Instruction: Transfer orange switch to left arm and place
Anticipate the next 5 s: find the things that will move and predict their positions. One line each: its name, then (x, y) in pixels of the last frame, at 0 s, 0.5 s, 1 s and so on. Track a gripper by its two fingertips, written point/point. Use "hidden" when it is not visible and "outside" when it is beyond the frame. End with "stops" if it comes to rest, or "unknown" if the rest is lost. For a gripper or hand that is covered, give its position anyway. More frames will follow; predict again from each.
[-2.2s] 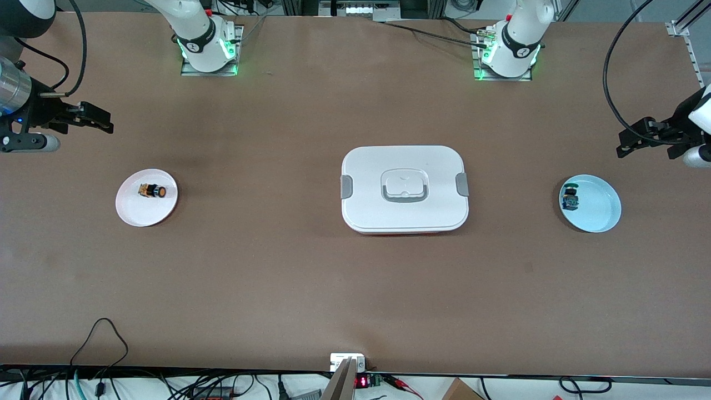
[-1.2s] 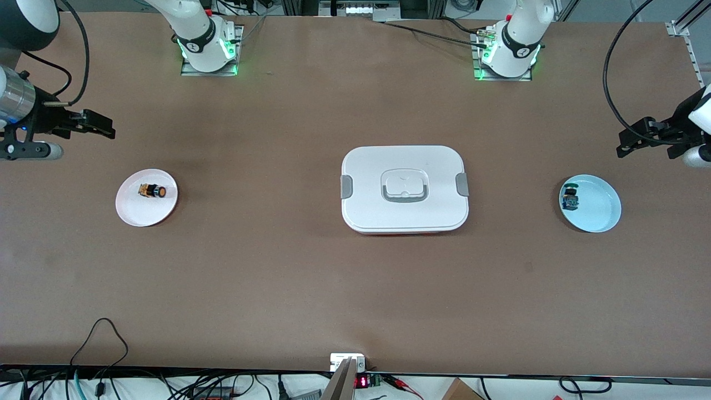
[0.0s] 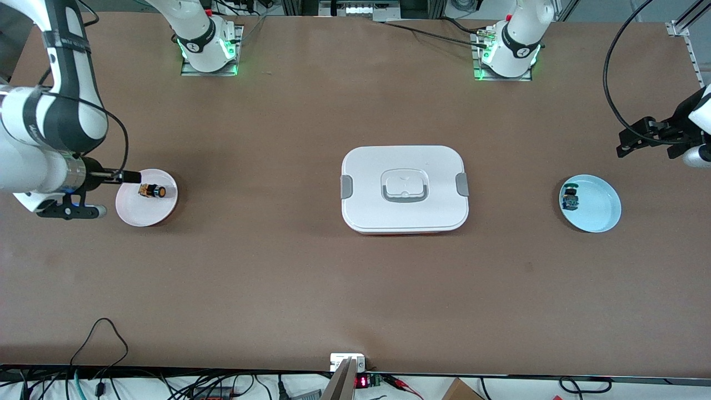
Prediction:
orange and black switch: (152, 191) (152, 191) (152, 191) (152, 191) (152, 191) (152, 191) (152, 191) (153, 190) (155, 190) (153, 189) (169, 178)
robot's left gripper: (620, 153)/(667, 154) (620, 153)/(667, 154) (620, 153)/(667, 154) (620, 153)/(667, 154) (620, 153)/(667, 154) (620, 153)/(667, 154) (620, 153)/(667, 154) (621, 153)/(668, 154) (621, 153)/(668, 154) (620, 153)/(667, 155) (596, 158)/(642, 162)
robot's right gripper: (103, 177)/(137, 179) (111, 192)/(142, 194) (124, 191)/(153, 194) (127, 190)/(156, 193) (133, 189)/(161, 192) (136, 190)/(163, 193) (137, 190)/(164, 193) (142, 190)/(162, 193) (148, 191)/(169, 192) (138, 196)/(162, 193) (140, 191)/(163, 179)

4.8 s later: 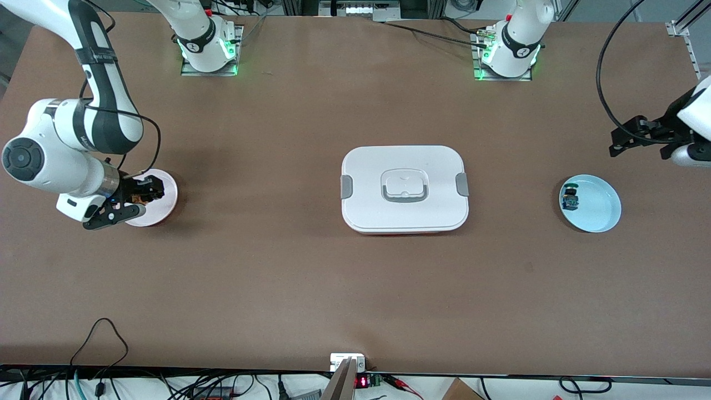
orange and black switch: (150, 189) (190, 166) (241, 141) (325, 113) (363, 89) (383, 77) (392, 76) stops
robot's left gripper: (612, 153)/(659, 155) (571, 173)/(614, 178) (545, 175)/(572, 179) (503, 179)/(506, 180) (441, 154)/(441, 156) (405, 86)/(414, 91) (379, 63)/(393, 70) (378, 69)/(391, 74) (393, 73)/(402, 77) stops
robot's right gripper: (136, 200)/(160, 193) (159, 179)/(181, 163) (240, 154)/(257, 129) (329, 129)/(343, 98) (373, 105)/(382, 70) (388, 93)/(392, 57) (397, 93)/(399, 56) (404, 91)/(406, 54) stops

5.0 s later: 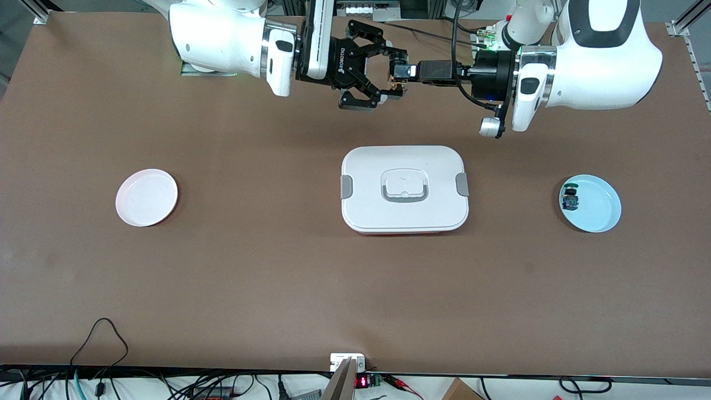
orange and black switch: (397, 73) (402, 71) (418, 78) (476, 109) (543, 143) (584, 170) (595, 188) (597, 195) (597, 198) stops
robot's left gripper: (394, 72)/(400, 75) (397, 67)/(403, 71) (414, 75)/(418, 78) (472, 109)/(478, 110) (540, 140)/(552, 139) (578, 171)/(594, 171) (592, 190)/(608, 191) (592, 195)/(608, 196) (593, 199)/(609, 201) (602, 210)/(636, 213) (638, 223)/(680, 226)
robot's right gripper: (402, 94)/(405, 57) (405, 90)/(408, 53) (400, 97)/(403, 48) (397, 100)/(401, 52) (366, 116)/(370, 67) (310, 126)/(308, 80) (249, 142)/(259, 106) (203, 146)/(231, 131) (120, 144)/(161, 138) (68, 157)/(110, 159) (61, 152)/(103, 157)

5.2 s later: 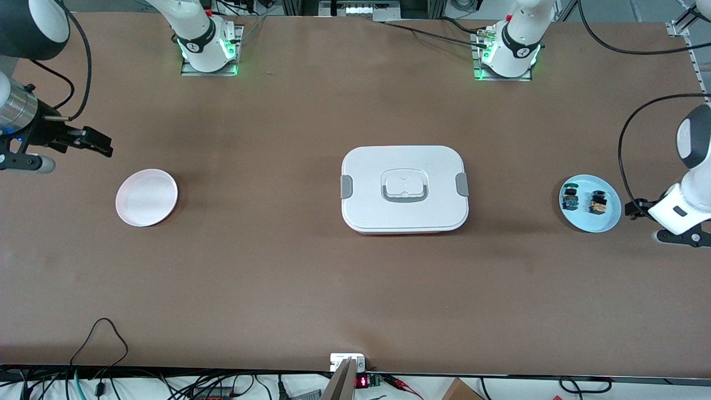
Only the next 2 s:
robot's left gripper: (634, 216)/(678, 219) (649, 195)/(699, 196) (632, 173)/(683, 178) (632, 136)/(683, 137) (620, 131)/(666, 132)
robot's right gripper: (68, 148)/(109, 152) (68, 134)/(109, 137) (59, 140)/(102, 142) (50, 142)/(94, 144) (48, 138)/(93, 140)

